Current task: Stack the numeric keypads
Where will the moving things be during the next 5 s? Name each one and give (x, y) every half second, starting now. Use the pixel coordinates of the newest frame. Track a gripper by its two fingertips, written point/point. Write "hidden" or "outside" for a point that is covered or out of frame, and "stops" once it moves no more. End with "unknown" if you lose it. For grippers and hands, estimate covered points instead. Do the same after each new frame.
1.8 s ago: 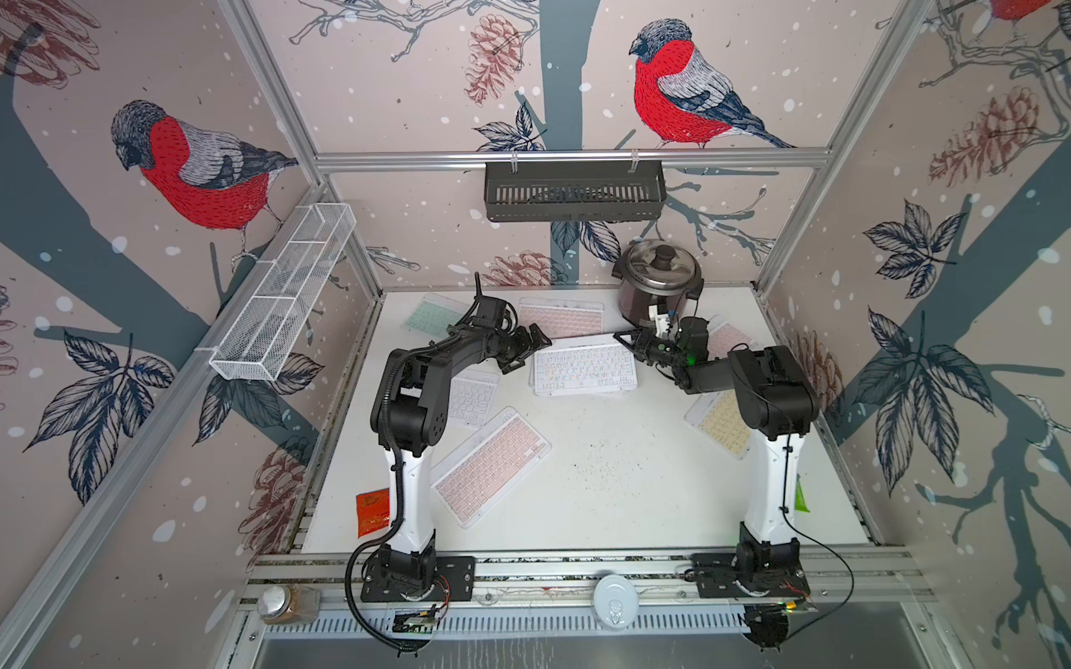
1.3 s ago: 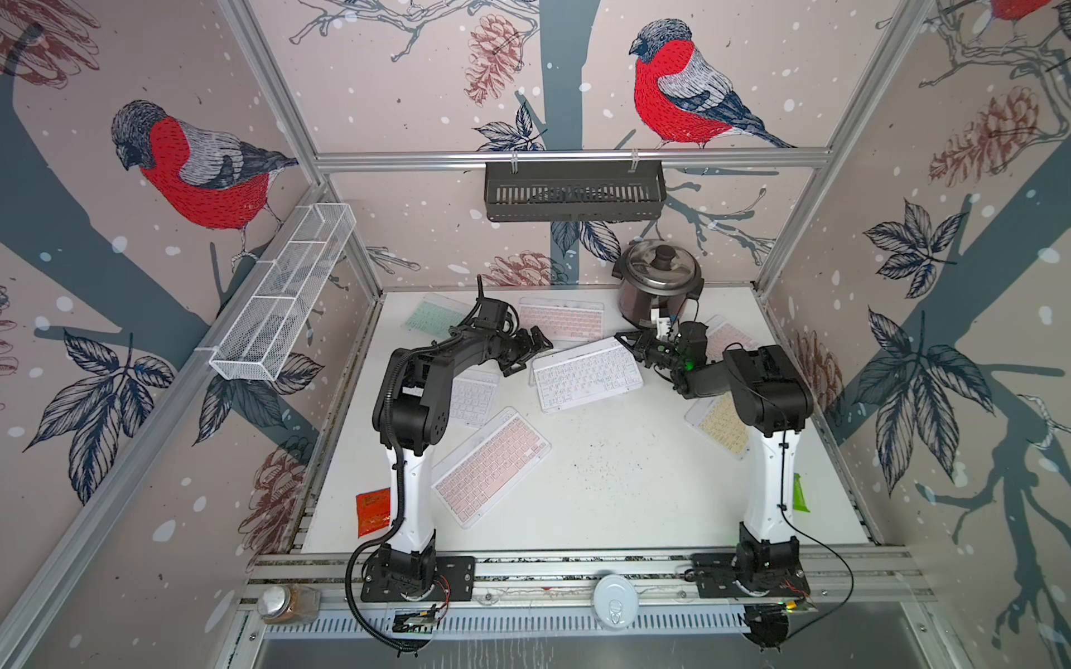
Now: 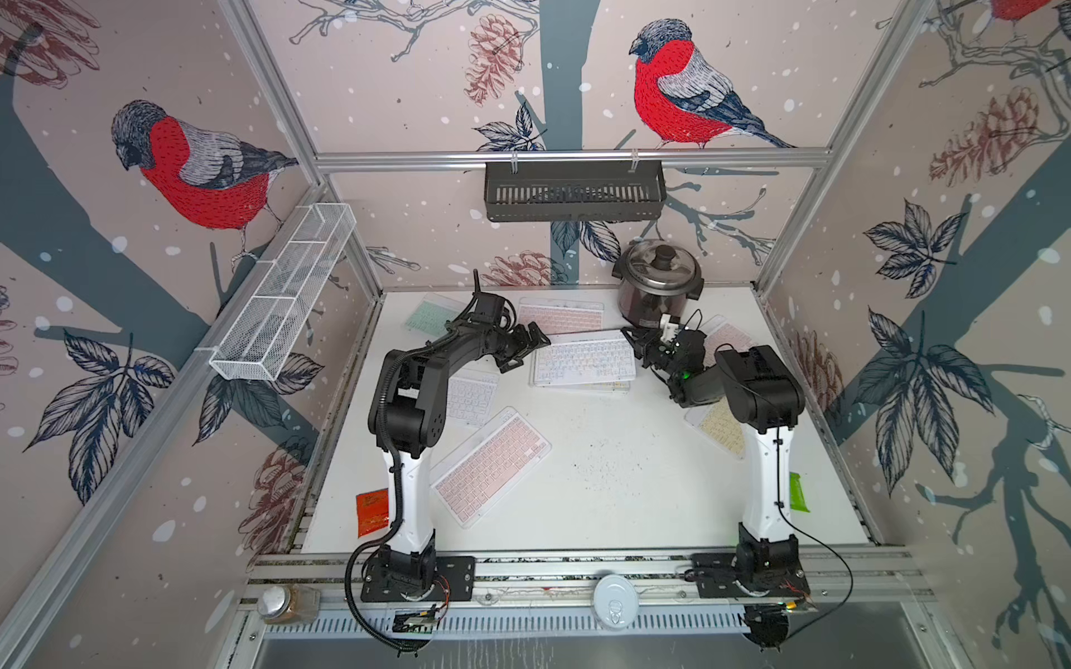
robot's left gripper: (523, 360)/(549, 341) (524, 360)/(549, 341) (524, 363)/(549, 344) (525, 363)/(550, 344) (524, 361)/(549, 342) (521, 373)/(546, 354) (527, 372)/(552, 352) (521, 365)/(547, 346) (479, 399)/(512, 378) (437, 445)/(464, 411) (424, 490)/(450, 450)
robot's right gripper: (623, 328)/(623, 330) (619, 332)/(620, 335) (617, 330)/(620, 339) (615, 325)/(624, 340) (616, 321)/(633, 341) (605, 351)/(630, 369) (596, 352)/(624, 368) (606, 359)/(634, 377) (580, 390)/(616, 389) (512, 435)/(545, 413) (505, 439)/(540, 418)

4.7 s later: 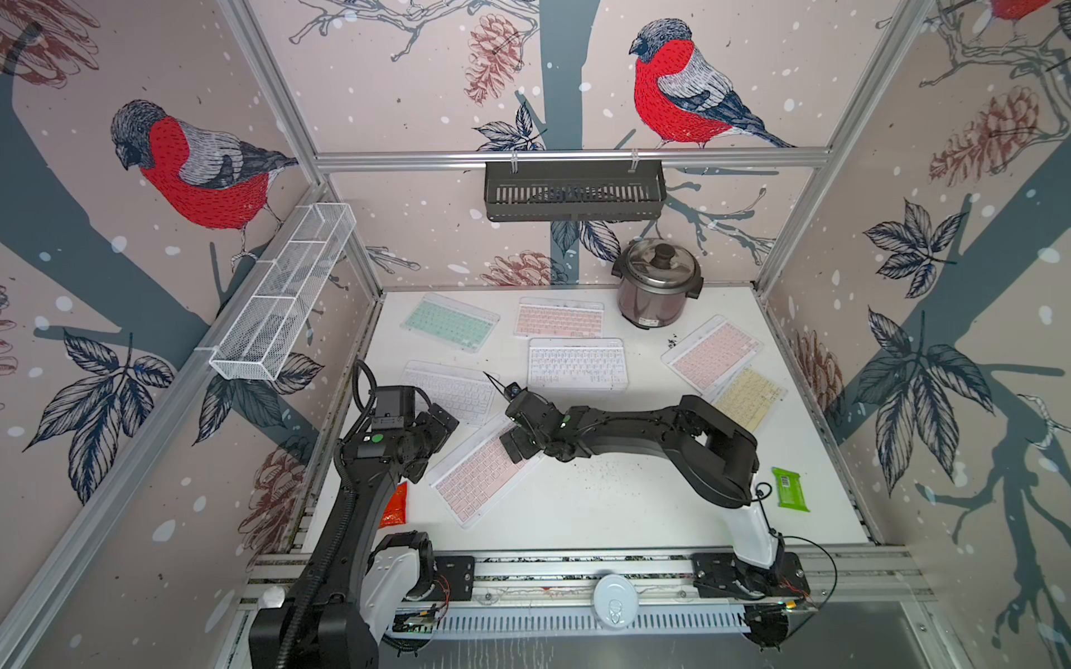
pink keyboard: (489, 467) (502, 461) (516, 454) (524, 451) (525, 450) (527, 450) (553, 445) (579, 441) (586, 440) stops
robot's left gripper: (426, 459)/(452, 421) (430, 497)/(455, 457) (457, 473)/(481, 438) (480, 454)/(508, 427) (473, 427)/(508, 408) (468, 454)/(502, 433) (513, 425)/(545, 410) (531, 419)/(563, 405) (534, 421)/(567, 410) stops
robot's right gripper: (506, 442)/(539, 418) (515, 436)/(551, 418) (543, 442)/(579, 427) (572, 436)/(609, 429) (577, 443)/(613, 440) (566, 433)/(598, 431) (591, 424)/(619, 430) (617, 411)/(644, 424) (624, 412)/(646, 425) stops

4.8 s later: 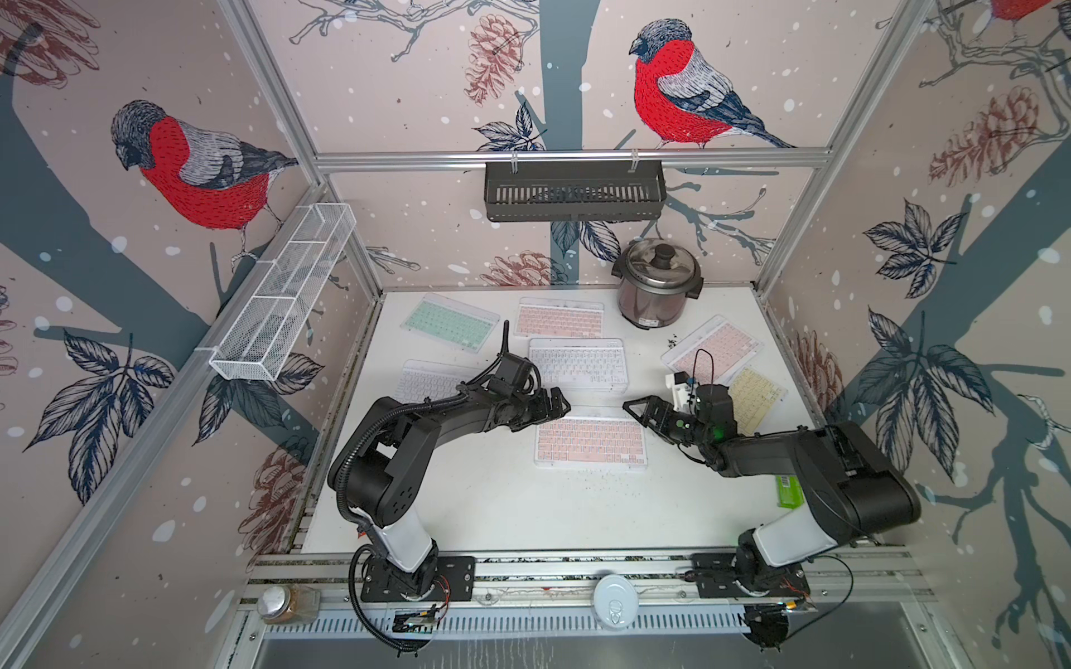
robot's right gripper: (625, 406)/(643, 420) (626, 402)/(644, 415) (628, 400)/(643, 414) (632, 395)/(647, 410) (631, 396)/(645, 411) (628, 388)/(644, 402) (625, 374)/(642, 387) (621, 366)/(638, 376) (618, 359)/(633, 370) (619, 350)/(630, 367) (620, 345)/(628, 365)

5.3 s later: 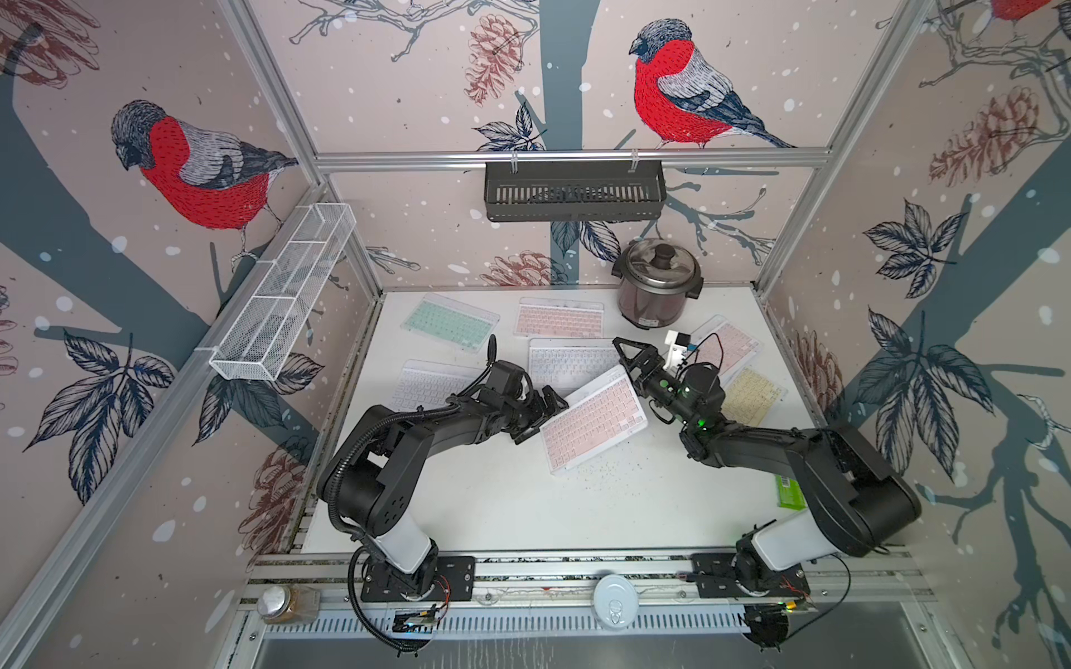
pink keyboard: (592, 418) (582, 426) (582, 435) (581, 449) (581, 450) (586, 414) (574, 382) (573, 367) stops
robot's left gripper: (542, 427)/(568, 406) (551, 419)/(575, 399) (550, 421)/(575, 400) (550, 424)/(574, 404) (551, 418)/(575, 397) (529, 371)/(554, 351) (516, 365)/(541, 344) (517, 349)/(541, 328) (521, 354)/(544, 333) stops
robot's right gripper: (615, 341)/(620, 360) (606, 353)/(610, 377) (599, 368)/(615, 388) (610, 415)/(623, 421) (613, 422)/(615, 422) (611, 384)/(613, 385) (596, 341)/(597, 341) (600, 326)/(601, 326) (607, 332)/(608, 332) (608, 336)/(613, 336) (598, 335)/(618, 333)

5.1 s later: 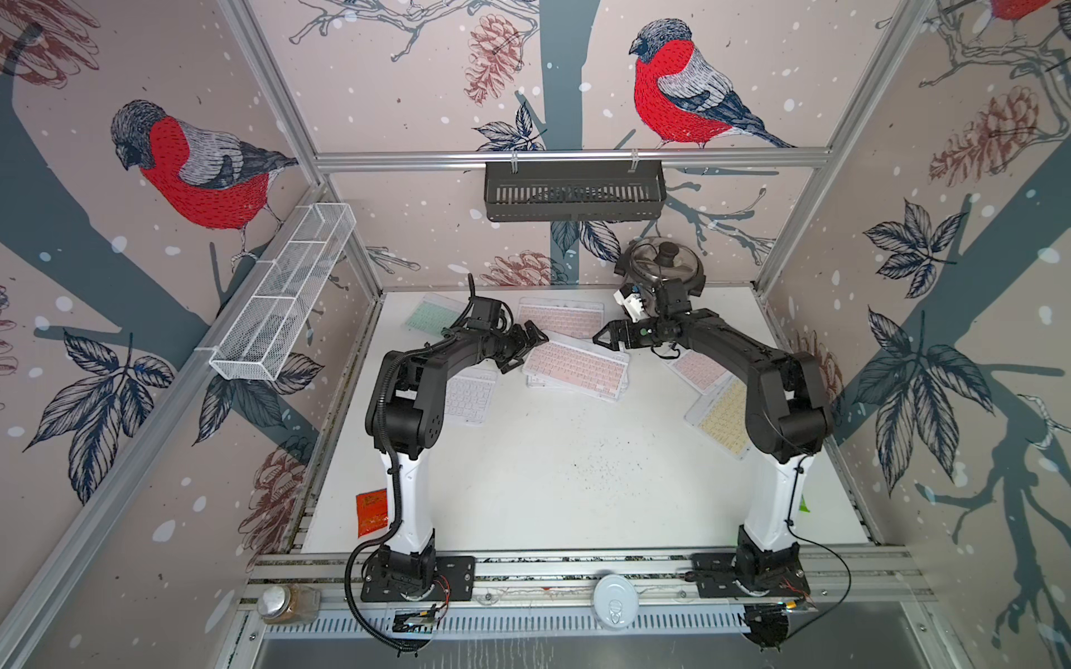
robot's left gripper: (524, 359)/(547, 338) (526, 362)/(551, 343) (529, 363)/(554, 344) (530, 367)/(556, 348) (530, 371)/(557, 352) (518, 369)/(545, 351) (519, 388)/(546, 369) (522, 382)/(549, 362) (520, 375)/(546, 355) (521, 364)/(547, 346) (525, 363)/(551, 345)
robot's right gripper: (595, 339)/(618, 337) (601, 372)/(631, 373) (596, 357)/(628, 358) (593, 354)/(627, 353) (591, 350)/(625, 348) (598, 354)/(634, 352) (603, 392)/(638, 388) (593, 384)/(628, 379) (608, 372)/(642, 372) (592, 362)/(625, 366) (584, 368)/(619, 369)

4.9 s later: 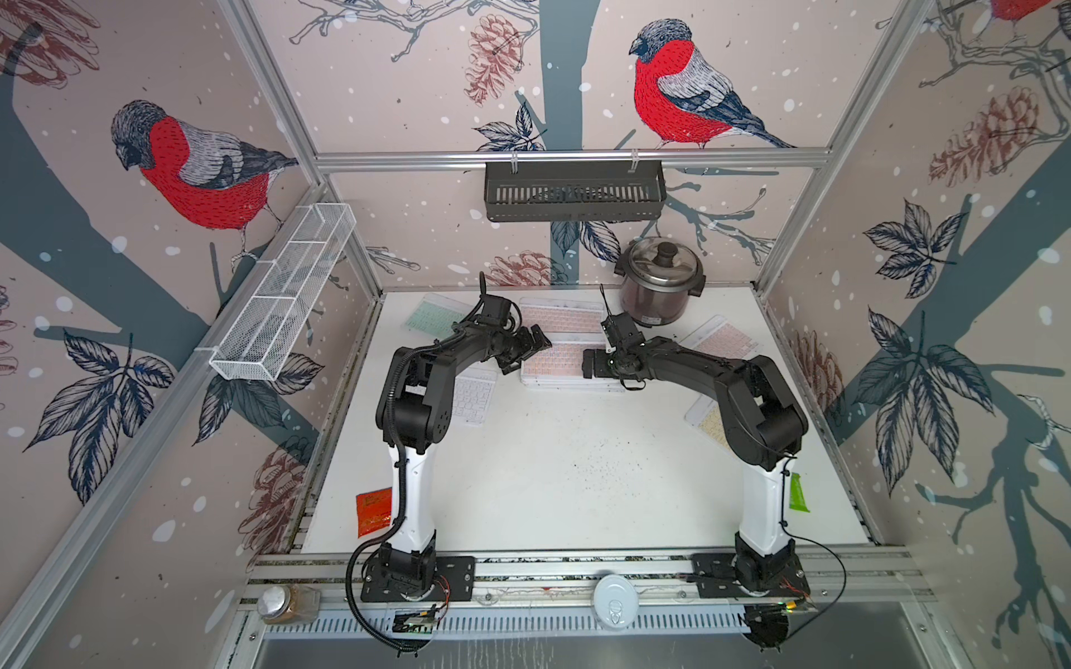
white keyboard: (572, 365) (574, 365) (574, 365) (574, 365) (577, 365) (592, 366) stops
pink keyboard: (569, 358) (570, 358) (571, 358) (571, 357) (576, 356) (591, 360) stops
robot's left gripper: (524, 363)/(550, 345) (525, 364)/(551, 346) (526, 362)/(552, 344) (520, 357)/(548, 341) (531, 360)/(560, 345) (545, 362)/(574, 348) (541, 368)/(570, 353) (417, 374)/(451, 353) (379, 377)/(414, 360) (388, 382)/(422, 365) (407, 379)/(439, 362)
robot's right gripper: (584, 366)/(619, 367) (597, 368)/(633, 370) (592, 366)/(625, 371) (595, 355)/(626, 361) (596, 360)/(626, 367) (610, 361)/(641, 370) (625, 364)/(656, 375) (584, 370)/(620, 369) (512, 400)/(544, 391) (486, 405)/(517, 399) (477, 403)/(506, 399)

